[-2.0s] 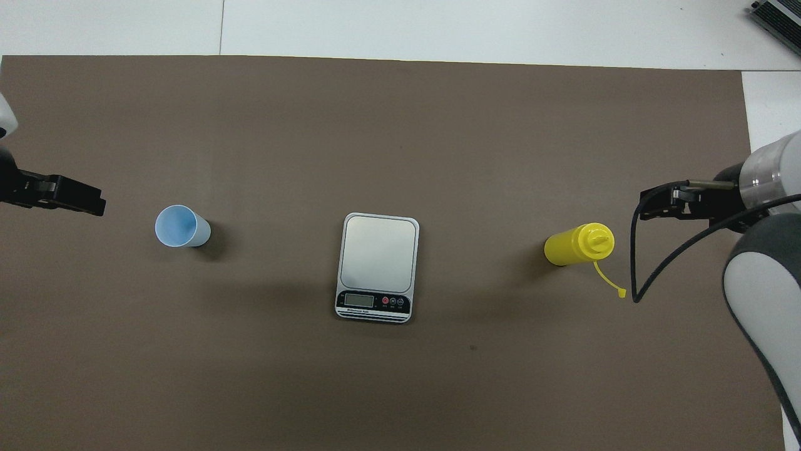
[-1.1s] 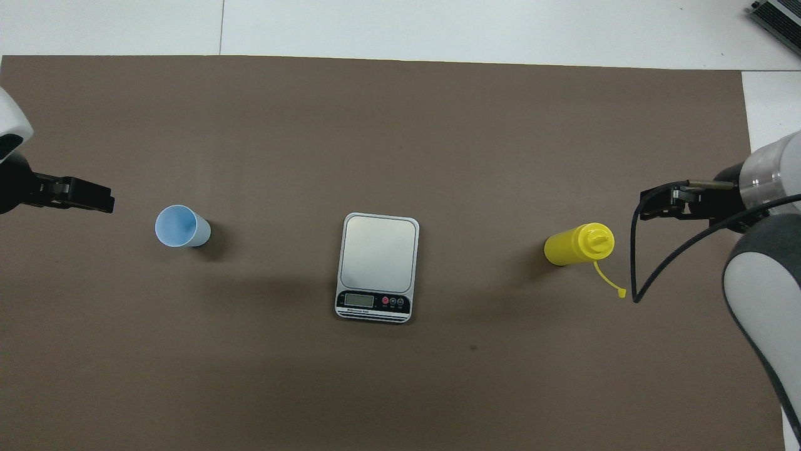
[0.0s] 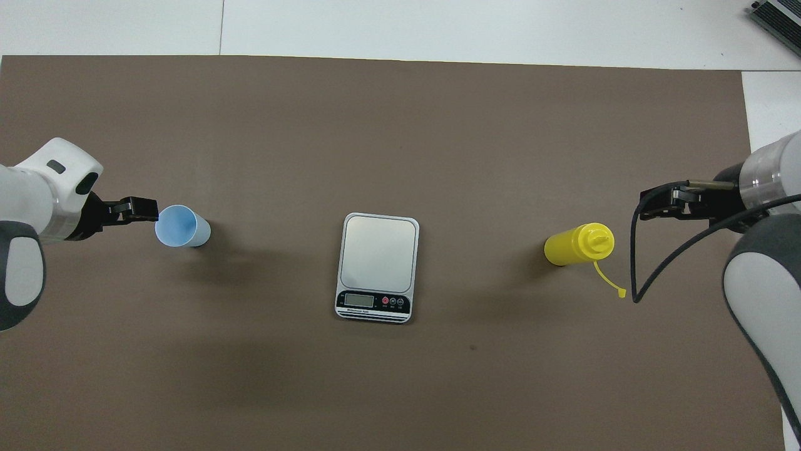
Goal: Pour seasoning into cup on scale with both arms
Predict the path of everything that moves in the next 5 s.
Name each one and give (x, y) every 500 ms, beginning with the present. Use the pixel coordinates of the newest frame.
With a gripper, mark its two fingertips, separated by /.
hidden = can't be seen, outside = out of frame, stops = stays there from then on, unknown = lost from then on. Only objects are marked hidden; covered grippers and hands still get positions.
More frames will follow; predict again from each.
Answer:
blue plastic cup: (183, 227) (183, 227) (183, 227) (183, 227) (179, 222) (270, 210) (330, 218) (368, 233) (376, 241) stops
robot's left gripper: (160, 217)/(109, 229) (170, 224)/(122, 236) (185, 227)/(141, 238) (173, 231)/(161, 234) (157, 210)/(155, 210) (263, 212)/(261, 212) (330, 226)/(329, 226) (351, 238)/(349, 238) (358, 242)/(356, 242) (361, 227)/(329, 232) (291, 198)/(238, 203)
robot's right gripper: (710, 221)/(645, 212) (710, 221)/(645, 212) (714, 225)/(648, 215) (733, 237)/(668, 225) (730, 238)/(664, 226) (725, 231)/(659, 216) (710, 234)/(651, 205) (696, 242)/(653, 196) (663, 264)/(634, 217) (625, 273)/(605, 228) (603, 277)/(589, 231)

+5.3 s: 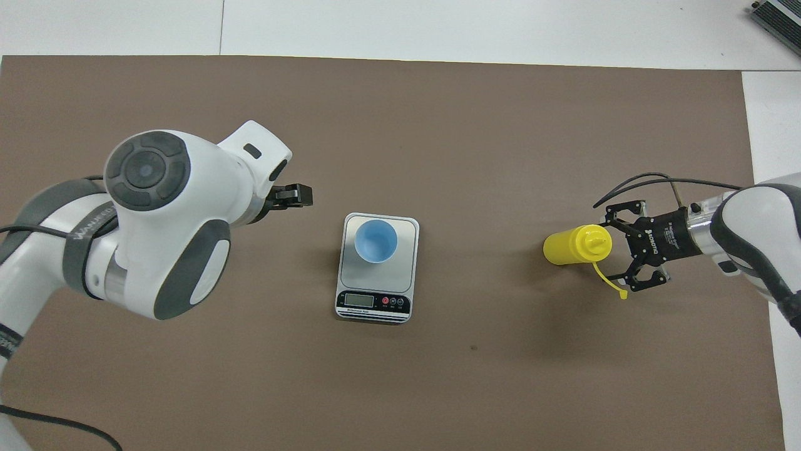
yellow squeeze bottle: (577, 246) (576, 249) (571, 236) (497, 205) (453, 202) (455, 167) (453, 136) (427, 134) (411, 141) (410, 144) (424, 138)
robot's left gripper: (234, 194)/(178, 193) (138, 201)/(71, 197) (89, 204)/(13, 199) (99, 210)/(25, 205) (84, 208)/(12, 203) stops
robot's right gripper: (594, 273)/(582, 228) (577, 267)/(569, 234) (563, 246)/(558, 216) (509, 220)/(506, 193) (467, 205)/(460, 178) (455, 182)/(439, 158) (463, 151)/(441, 130) (434, 146)/(409, 130) (420, 148)/(392, 136) (419, 150)/(391, 140) (429, 149)/(402, 135)

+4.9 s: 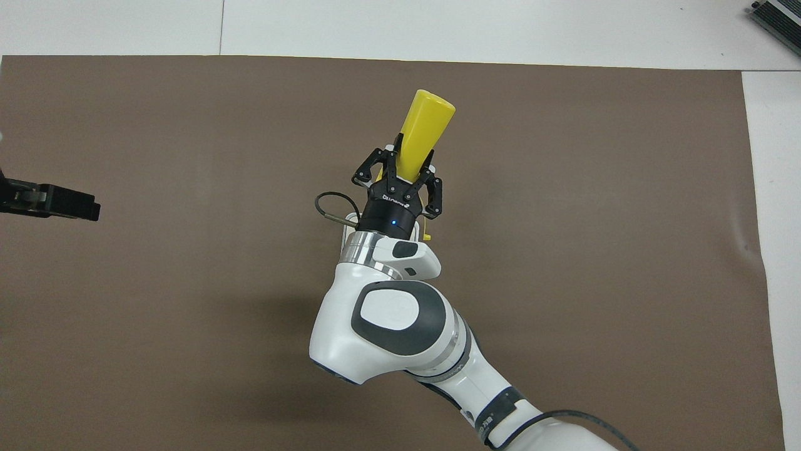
yellow squeeze bottle: (418, 142) (457, 119) (471, 154) (491, 173) (527, 200) (559, 237) (563, 246) (568, 247) stops
robot's right gripper: (425, 150)/(398, 137) (471, 140)/(454, 117) (476, 168)/(474, 141) (506, 186)/(507, 159) (530, 213)/(529, 187) (560, 251)/(555, 226) (575, 264)/(566, 224) (625, 248)/(607, 201) (657, 232)/(617, 199) (639, 221)/(581, 208) (669, 197)/(606, 188)

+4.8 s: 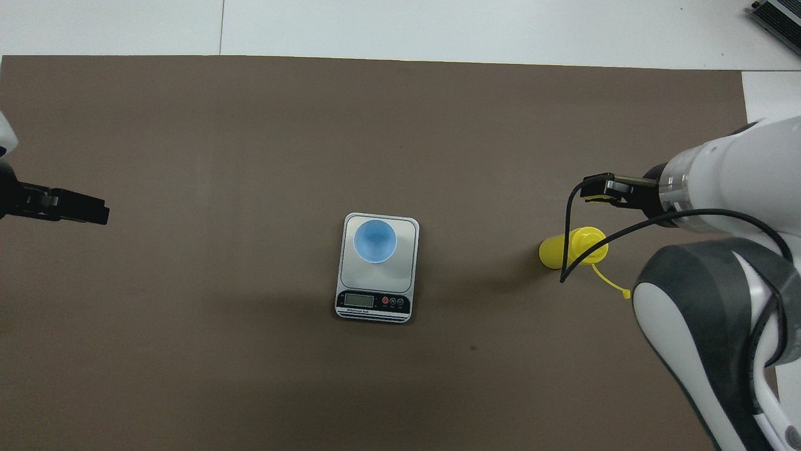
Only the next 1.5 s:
robot's right gripper: (657, 203)/(596, 191) (684, 204)/(618, 197) (684, 217)/(616, 214) (690, 216)/(623, 214)

